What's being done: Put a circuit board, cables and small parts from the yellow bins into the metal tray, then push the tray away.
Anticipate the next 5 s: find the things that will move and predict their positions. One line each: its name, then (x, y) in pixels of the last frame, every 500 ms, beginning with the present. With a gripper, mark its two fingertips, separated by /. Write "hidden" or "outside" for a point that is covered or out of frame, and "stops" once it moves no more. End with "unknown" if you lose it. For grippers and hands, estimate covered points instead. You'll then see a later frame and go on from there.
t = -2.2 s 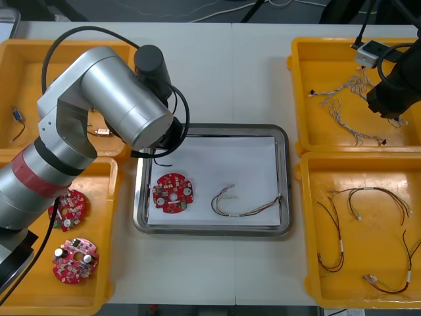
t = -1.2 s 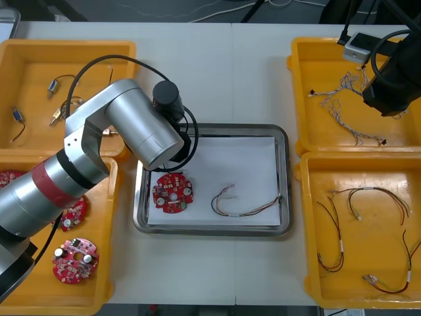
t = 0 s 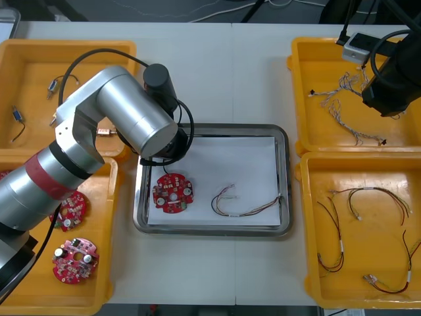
white twisted cable: (372, 97) (363, 101) (353, 103) (330, 108) (294, 129) (269, 153) (255, 158) (250, 157) stops
robot's left gripper: (177, 152)/(157, 149) (175, 136)/(154, 136) (145, 117)/(122, 119) (122, 95)/(98, 98) (95, 99)/(72, 98) (81, 105)/(59, 104) (82, 108)/(62, 109) (79, 115)/(59, 116) (53, 119)/(32, 120) (44, 119)/(23, 122) (38, 125)/(18, 130)
robot's right gripper: (367, 103)/(367, 103) (364, 105)/(364, 104) (352, 108)/(352, 108) (330, 113)/(330, 113) (292, 136)/(292, 136) (266, 166)/(266, 165) (249, 167)/(249, 166) (245, 168)/(245, 166) (244, 178)/(245, 158) (244, 179)/(244, 159) (256, 166)/(257, 145)

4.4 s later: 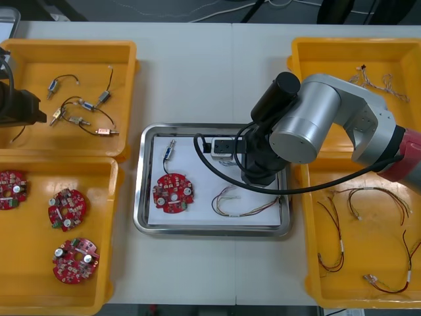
small blue solenoid with black wire: (18, 120) (18, 120) (18, 120) (18, 120) (19, 119) (23, 118) (31, 118) (38, 118) (40, 118) (42, 117) (45, 118)
robot's left gripper: (44, 119)/(23, 121) (39, 121)/(19, 125) (37, 133)/(17, 138) (33, 120)/(13, 125) (34, 127)/(14, 132) (30, 132)/(24, 133) (31, 132)/(31, 132) (47, 126)/(46, 127) (60, 124)/(60, 124) (49, 126)/(49, 126) (49, 123)/(49, 123)
robot's right gripper: (244, 178)/(245, 159) (253, 170)/(254, 150) (279, 150)/(281, 129) (306, 127)/(316, 110) (335, 127)/(355, 116) (361, 137)/(386, 133) (383, 147)/(410, 150) (394, 163)/outside (392, 176)/(419, 179) stops

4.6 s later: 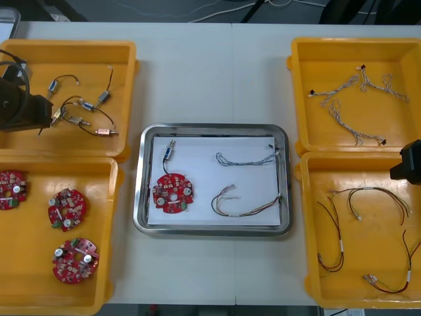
robot's left gripper: (47, 125)/(47, 125) (51, 123)/(51, 123) (54, 123)/(37, 123) (44, 117)/(26, 118) (40, 109)/(22, 111) (51, 109)/(33, 111) (52, 109)/(35, 112) (50, 113)/(34, 116) (50, 115)/(35, 118) (46, 120)/(40, 121) (46, 119)/(40, 120)

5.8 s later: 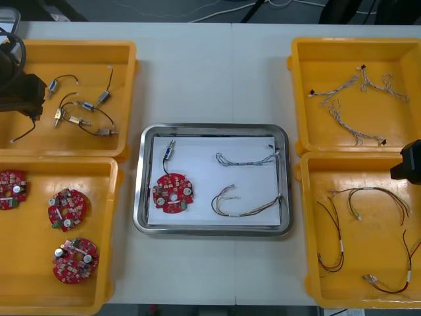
small blue solenoid with black wire: (30, 117) (55, 111) (95, 116) (131, 123) (162, 130) (177, 138) (184, 147) (185, 153) (185, 157) stops
robot's left gripper: (39, 112)/(33, 113) (64, 105)/(58, 106) (105, 111)/(99, 112) (138, 116)/(131, 116) (168, 125)/(161, 126) (184, 134)/(177, 134) (191, 139)/(185, 140) (190, 152)/(184, 152) (190, 154)/(184, 154) (188, 153)/(182, 153) (195, 152)/(175, 153)

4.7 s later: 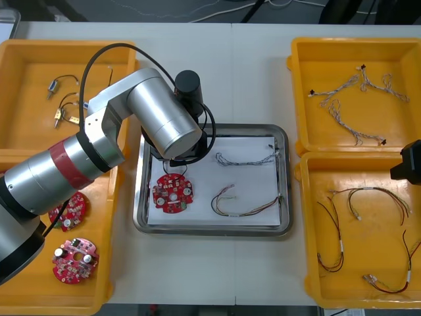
robot's left gripper: (188, 153)/(182, 153) (196, 152)/(176, 153) (194, 144)/(172, 147) (164, 126)/(142, 129) (121, 113)/(98, 114) (77, 115)/(53, 116) (52, 119)/(27, 121) (34, 128)/(10, 131) (31, 141)/(7, 141) (26, 145)/(1, 145) (25, 144)/(0, 145)
robot's right gripper: (392, 176)/(420, 180) (392, 176)/(420, 180) (392, 176)/(420, 180) (385, 182)/(411, 184) (356, 179)/(381, 177) (321, 191)/(344, 182) (284, 207)/(302, 191) (253, 218)/(264, 196) (234, 229)/(240, 205) (227, 242)/(231, 218) (218, 247)/(221, 224)

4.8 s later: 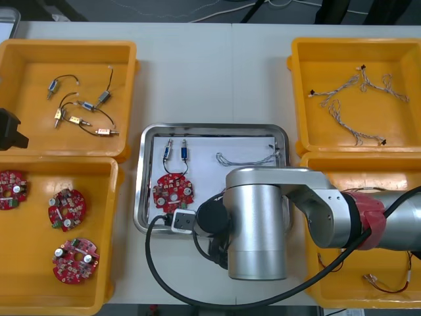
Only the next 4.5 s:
small blue solenoid with black wire: (167, 155) (167, 155) (167, 155) (168, 144) (174, 126) (175, 111) (173, 98) (172, 85) (172, 72) (173, 59)
small blue solenoid with black wire: (184, 157) (184, 157) (184, 157) (185, 146) (191, 128) (191, 113) (190, 99) (188, 86) (188, 72) (189, 59)
white twisted cable: (249, 157) (249, 158) (249, 159) (249, 151) (253, 134) (252, 117) (249, 101) (246, 85) (245, 71) (244, 58)
metal tray with white liner: (212, 179) (212, 180) (212, 180) (212, 171) (218, 150) (219, 133) (218, 117) (217, 100) (216, 85) (215, 71)
round red circuit board: (173, 193) (173, 193) (173, 193) (172, 182) (178, 161) (179, 145) (179, 130) (180, 116) (180, 101) (180, 86)
multicoloured wire harness: hidden hidden (245, 204) (243, 196) (248, 175) (248, 156) (248, 139) (247, 121) hidden hidden
robot's right gripper: (220, 244)/(224, 221) (218, 250)/(220, 227) (215, 243)/(217, 226) (213, 225)/(213, 218) (219, 201)/(219, 195) (215, 185)/(216, 179) (218, 162)/(218, 157) (222, 144)/(221, 139) (226, 122)/(226, 118) (223, 106)/(223, 102)

